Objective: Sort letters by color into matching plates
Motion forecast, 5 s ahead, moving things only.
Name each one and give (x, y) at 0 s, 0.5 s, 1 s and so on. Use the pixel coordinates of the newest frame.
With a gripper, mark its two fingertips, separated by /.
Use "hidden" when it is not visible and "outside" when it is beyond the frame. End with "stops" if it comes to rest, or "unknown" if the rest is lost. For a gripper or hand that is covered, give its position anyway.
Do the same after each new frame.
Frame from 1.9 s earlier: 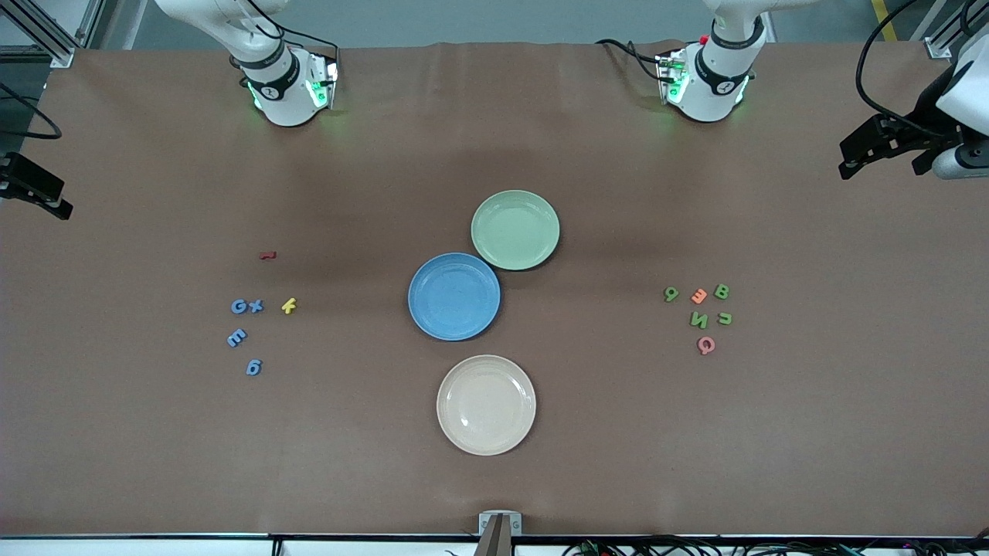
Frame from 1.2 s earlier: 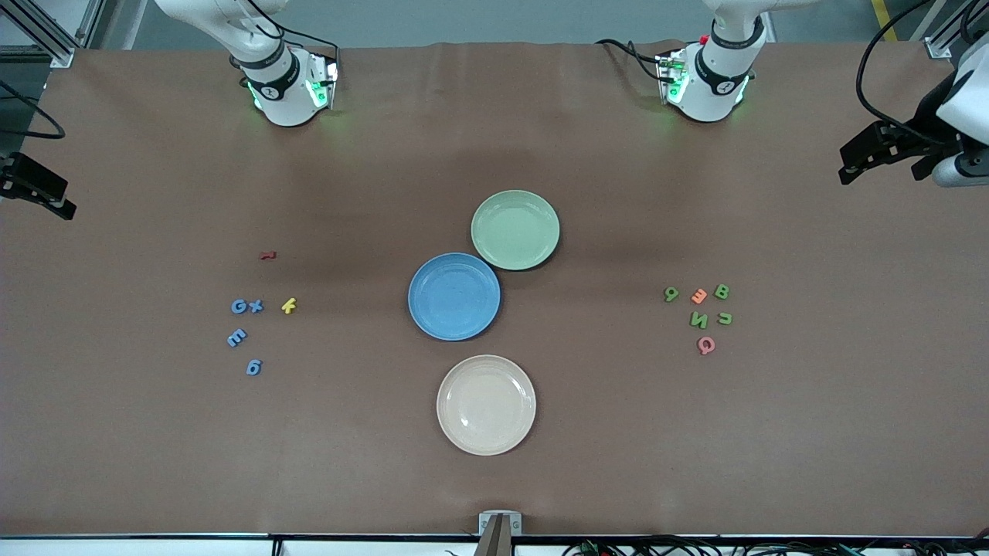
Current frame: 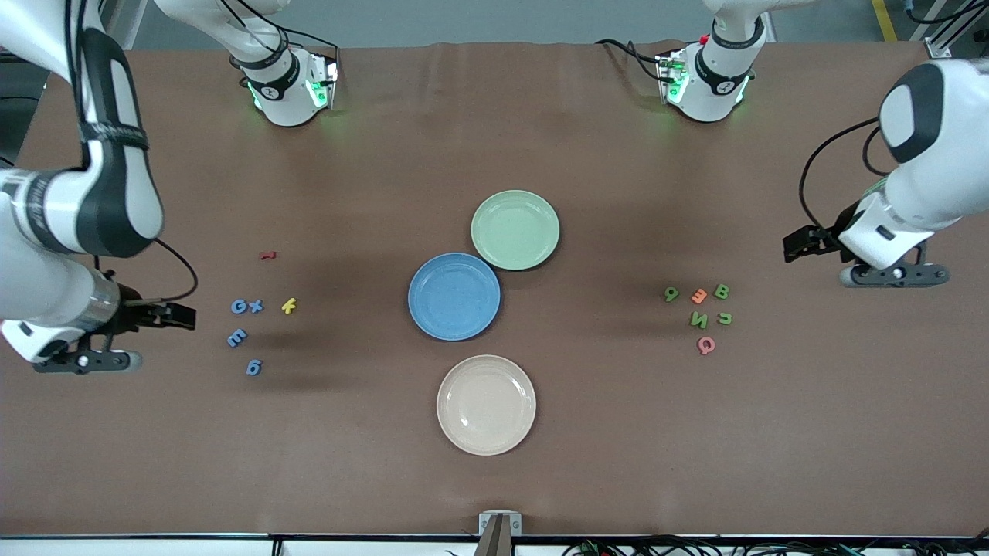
blue lowercase letter g: (253, 368) (253, 368) (253, 368) (253, 368) (254, 368) (254, 369) (255, 369) hidden hidden hidden (440, 286)
green letter u: (725, 318) (725, 318) (725, 318) (725, 318) hidden hidden hidden hidden hidden hidden (522, 230)
robot's left gripper: (787, 259)/(838, 259) (753, 288)/(794, 289) (734, 307)/(765, 309) (722, 318)/(748, 319) (718, 321)/(741, 322) (725, 324)/(736, 324) (721, 322)/(733, 323) (655, 301)/(667, 302) (583, 267)/(594, 265) (546, 240)/(557, 236) (524, 228)/(535, 223)
robot's right gripper: (140, 327)/(192, 325) (197, 354)/(241, 353) (222, 356)/(262, 356) (236, 362)/(268, 362) (241, 366)/(266, 366) (246, 370)/(259, 370) (251, 370)/(262, 370) (295, 332)/(307, 334) (402, 292)/(413, 296) (436, 288)/(446, 292) (435, 285)/(446, 290)

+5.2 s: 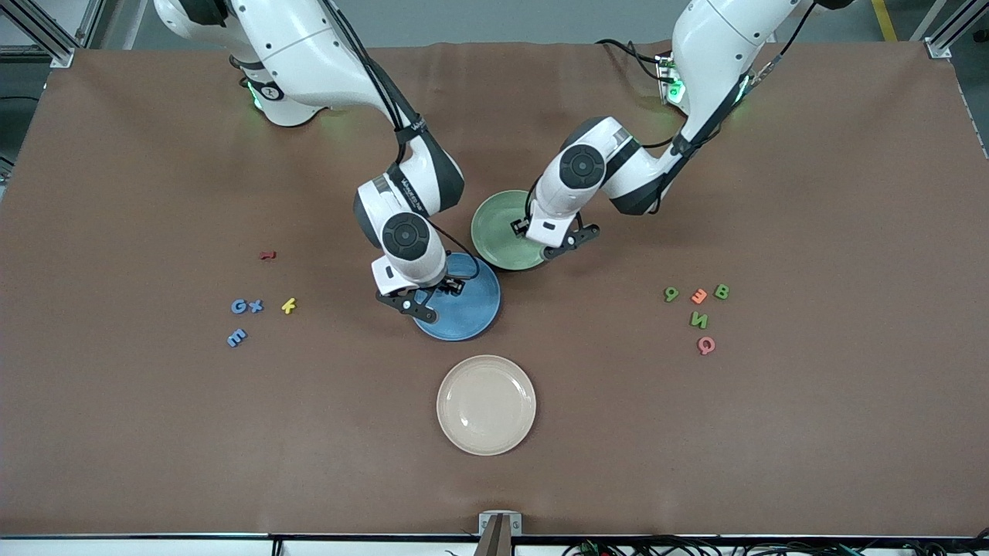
robot's left gripper: (522, 233)/(541, 223) (570, 273)/(603, 257) (669, 308)/(701, 305) (691, 318)/(719, 323) (691, 320)/(716, 325) (693, 321)/(715, 325) (691, 324)/(706, 326) (656, 311)/(671, 312) (586, 280)/(600, 278) (540, 246)/(554, 243) (522, 232)/(539, 225)
robot's right gripper: (426, 279)/(447, 289) (327, 268)/(370, 282) (215, 300)/(260, 301) (173, 338)/(217, 332) (201, 341)/(241, 335) (210, 344)/(248, 338) (220, 337)/(252, 333) (225, 337)/(248, 334) (226, 339)/(244, 337) (227, 341)/(244, 338) (240, 336)/(258, 334)

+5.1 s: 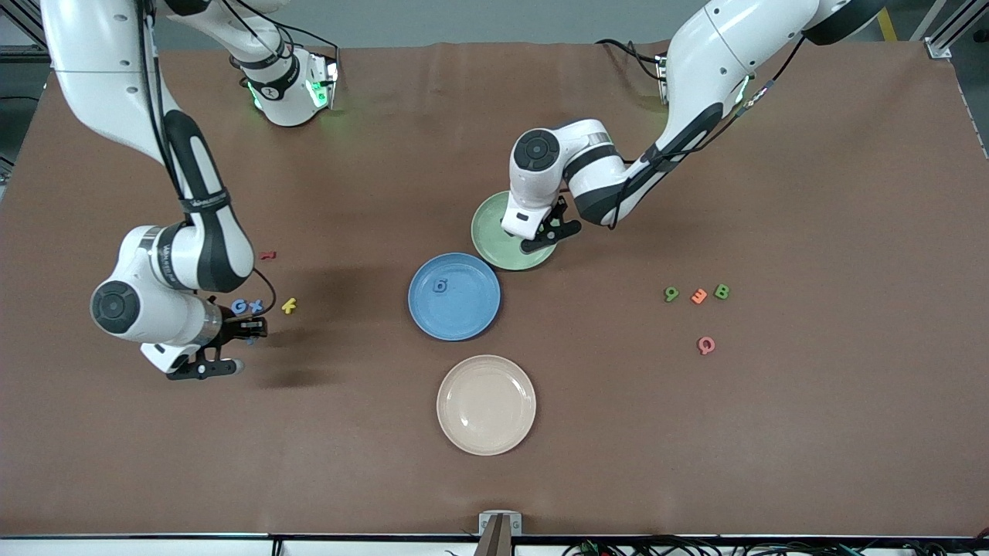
blue letter E: (252, 332) hidden hidden hidden hidden (468, 300) stops
robot's left gripper: (521, 233)/(542, 225) (549, 275)/(586, 258) (635, 318)/(673, 303) (693, 330)/(733, 316) (715, 328)/(752, 314) (714, 310)/(748, 298) (719, 298)/(750, 287) (710, 294)/(741, 286) (723, 291)/(750, 290) (712, 290)/(737, 292) (711, 288)/(733, 292)
robot's right gripper: (245, 335)/(263, 333) (310, 314)/(329, 316) (400, 283)/(418, 289) (458, 284)/(474, 291) (462, 286)/(482, 295) (413, 260)/(453, 278) (294, 268)/(341, 277) (208, 300)/(253, 299) (203, 310)/(244, 301) (187, 318)/(227, 305) (206, 314)/(244, 302)

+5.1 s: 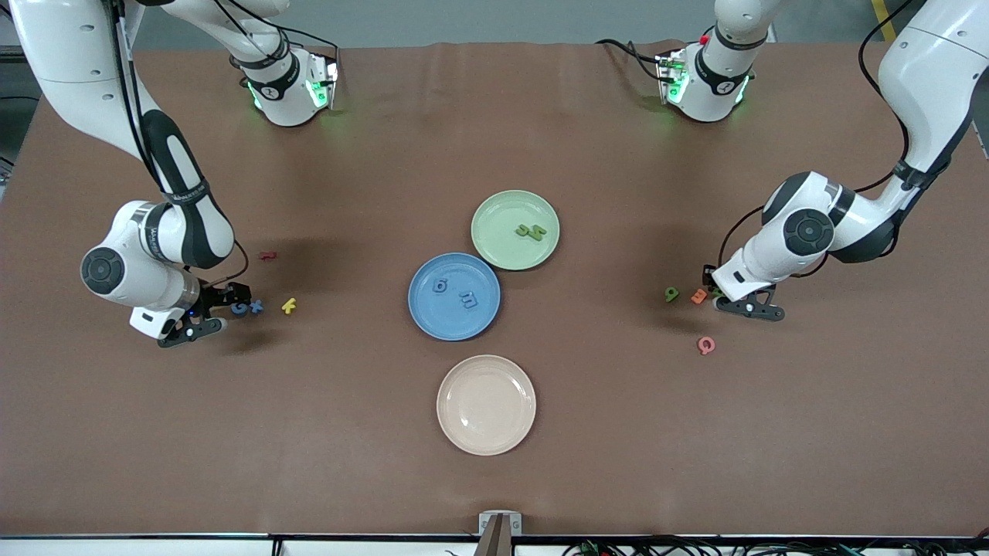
blue capital letter G: (238, 307) (238, 308) (234, 309) (231, 312) (234, 314) (236, 315) hidden hidden hidden (441, 315) (443, 318)
robot's left gripper: (711, 288)/(732, 292) (708, 290)/(729, 295) (710, 290)/(729, 294) (713, 292)/(725, 294) (706, 293)/(719, 296) (656, 281)/(669, 282) (589, 259)/(602, 258) (553, 239)/(565, 237) (527, 238)/(540, 234) (533, 263)/(568, 249) (601, 305)/(640, 292)
robot's right gripper: (208, 314)/(246, 301) (216, 311)/(247, 301) (216, 312)/(242, 303) (218, 316)/(237, 309) (220, 319)/(234, 314) (238, 318)/(251, 313) (262, 306)/(276, 302) (324, 298)/(339, 297) (397, 294)/(412, 295) (434, 306)/(448, 307) (436, 310)/(453, 312)

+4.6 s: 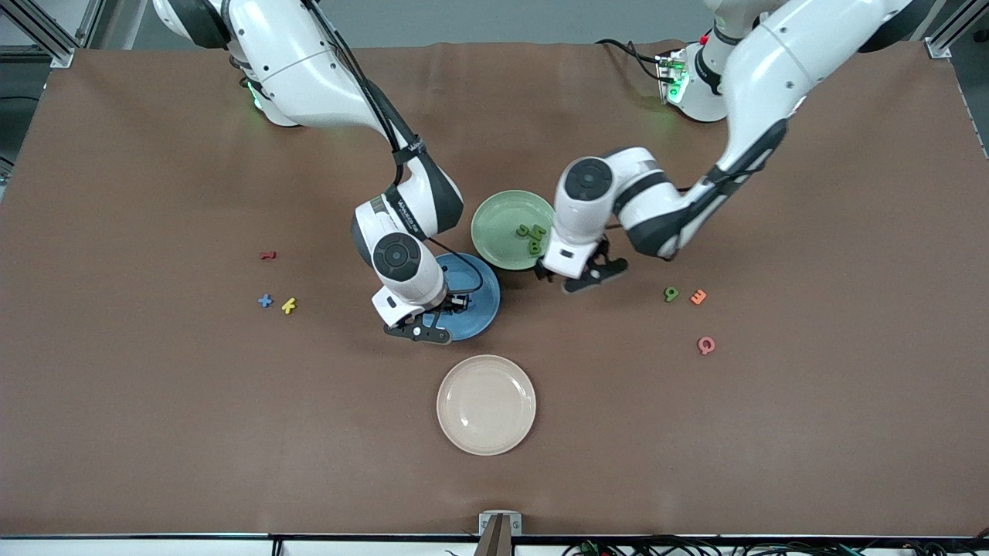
robot's left gripper: (548, 277)/(585, 262) (613, 308)/(652, 295) (643, 302)/(676, 286) (653, 303)/(682, 284) (658, 303)/(683, 286) (662, 304)/(684, 288) (663, 302)/(676, 294) (662, 303)/(674, 295) (624, 298)/(637, 291) (563, 272)/(575, 265) (524, 246)/(536, 238)
robot's right gripper: (436, 308)/(450, 309) (434, 310)/(455, 313) (384, 278)/(428, 286) (284, 265)/(329, 266) (219, 288)/(261, 280) (229, 299)/(269, 292) (236, 304)/(275, 297) (245, 305)/(274, 300) (254, 305)/(270, 302) (257, 306)/(268, 304) (264, 303)/(274, 300)

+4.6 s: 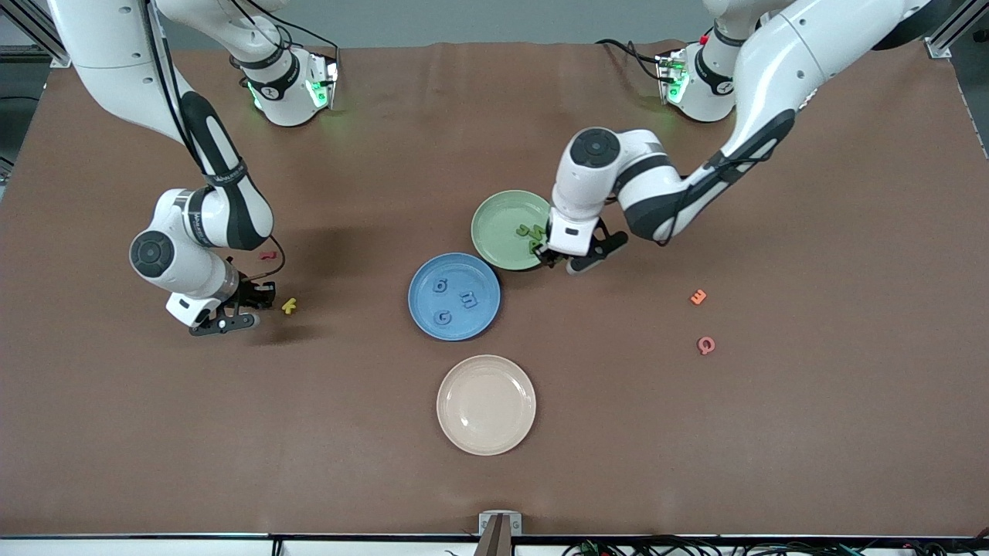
blue letter x: (263, 303) hidden hidden hidden (458, 286) stops
robot's left gripper: (549, 264)/(562, 256) (520, 244)/(532, 236) (512, 262)/(533, 244) (556, 315)/(583, 287) (640, 355)/(670, 328) (718, 374)/(755, 350) (775, 372)/(821, 355) (816, 341)/(868, 328) (859, 287)/(917, 274) (891, 242)/(953, 229) (881, 206)/(944, 194)
robot's right gripper: (258, 304)/(268, 302) (277, 301)/(288, 299) (373, 276)/(385, 277) (444, 276)/(454, 278) (452, 282)/(465, 286) (440, 262)/(477, 272) (372, 191)/(419, 202) (212, 184)/(264, 190) (82, 201)/(138, 199) (9, 193)/(78, 194) outside/(69, 195)

